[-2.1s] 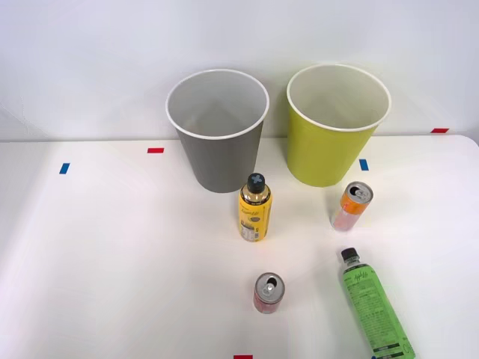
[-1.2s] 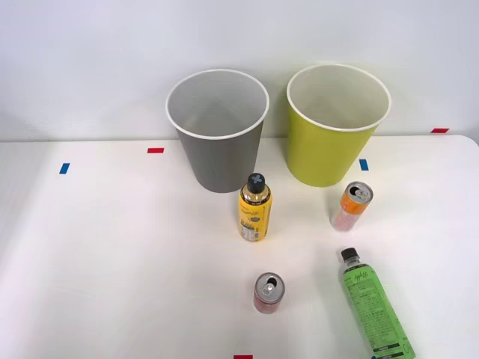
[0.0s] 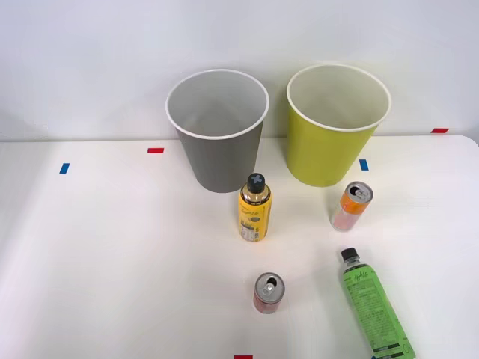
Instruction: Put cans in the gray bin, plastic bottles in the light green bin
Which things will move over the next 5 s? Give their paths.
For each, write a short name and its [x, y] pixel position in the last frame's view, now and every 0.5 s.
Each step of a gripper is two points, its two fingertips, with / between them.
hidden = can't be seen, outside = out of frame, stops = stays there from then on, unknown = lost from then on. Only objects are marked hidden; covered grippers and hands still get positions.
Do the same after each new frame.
robot's right gripper: outside outside outside outside outside outside [371, 327]/[443, 328] [366, 312]/[433, 304] [362, 319]/[423, 312] [355, 300]/[414, 296] [352, 289]/[411, 287]

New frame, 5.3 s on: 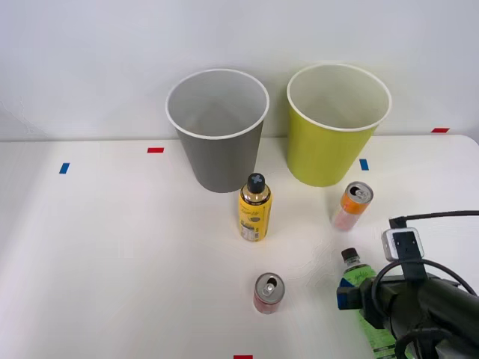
green plastic bottle: [376, 310] [376, 310] [376, 310] [376, 310] [376, 310] [376, 310] [374, 309] [370, 303] [362, 276] [349, 212] [347, 141]
robot's right gripper: [346, 280]/[404, 277] [341, 281]/[397, 275] [350, 292]/[407, 286] [343, 291]/[397, 284] [341, 290]/[393, 283] [346, 294]/[397, 286] [360, 288]/[378, 285] [357, 278]/[367, 277] [347, 255]/[358, 253] [333, 193]/[345, 191] [336, 123]/[349, 123]

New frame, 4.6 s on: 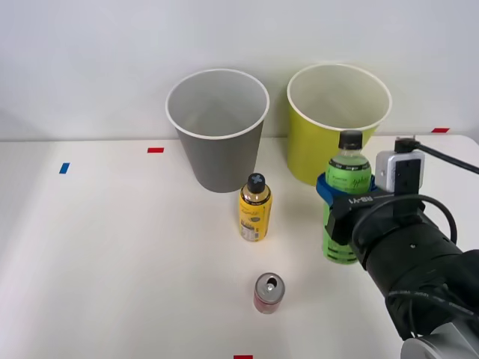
green plastic bottle: [347, 199] [347, 127] [366, 49] [365, 10] [342, 7] [336, 26] [328, 120] [334, 129] stops
robot's right gripper: [332, 176]/[344, 175] [337, 106]/[350, 106] [356, 19]/[370, 19] outside outside outside outside [330, 26]/[396, 22] [358, 77]/[430, 78] [382, 153]/[458, 152] [382, 222]/[455, 214]

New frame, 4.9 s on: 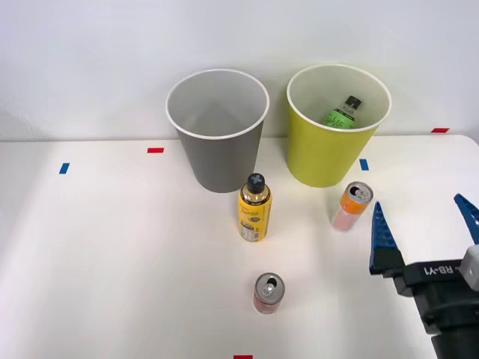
robot's right gripper: [382, 205]/[456, 199] [381, 253]/[450, 245] [391, 267]/[462, 260] [393, 276]/[464, 272] [370, 301]/[436, 297] [348, 324]/[412, 310] [334, 337]/[399, 323] [318, 349]/[384, 339] [338, 342]/[407, 342] [346, 343]/[416, 344] [346, 343]/[416, 344]

